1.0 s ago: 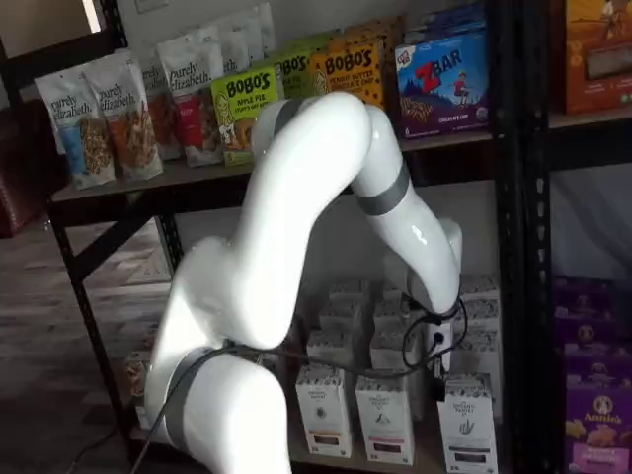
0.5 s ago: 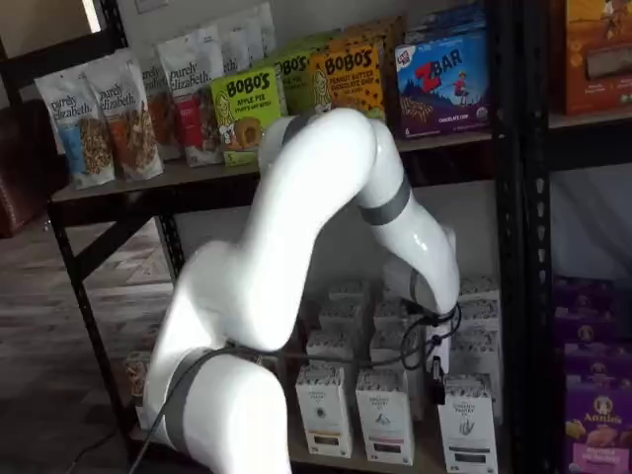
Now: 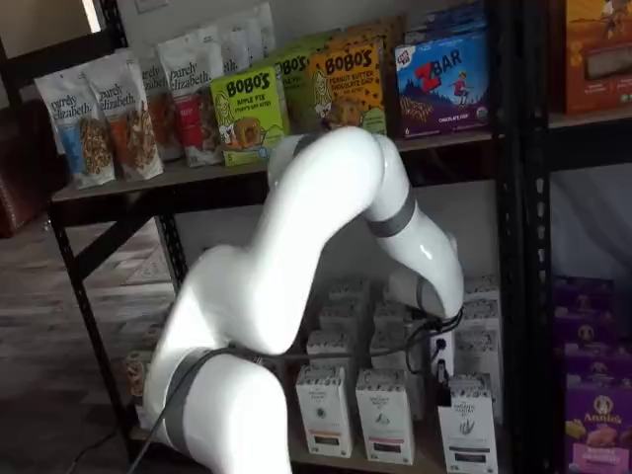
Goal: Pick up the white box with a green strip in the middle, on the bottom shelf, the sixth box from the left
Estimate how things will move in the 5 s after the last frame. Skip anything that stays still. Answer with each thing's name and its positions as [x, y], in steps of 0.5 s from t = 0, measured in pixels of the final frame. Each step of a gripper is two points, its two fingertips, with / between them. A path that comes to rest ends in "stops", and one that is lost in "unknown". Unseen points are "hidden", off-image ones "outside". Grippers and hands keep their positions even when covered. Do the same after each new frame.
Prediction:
white box with green strip: [467, 425] [467, 425] [467, 425] [467, 425] [467, 423] [467, 424] [466, 426] [464, 426] [453, 432] [435, 430] [420, 425]
gripper: [444, 401]/[445, 368] [450, 406]/[451, 373] [454, 412]/[455, 381] [456, 415]/[456, 386] [457, 408]/[457, 384] [459, 409]/[459, 386] [457, 410]/[457, 392] [456, 409]/[456, 391] [444, 415]/[445, 396] [426, 415]/[427, 394] [400, 403]/[403, 381]

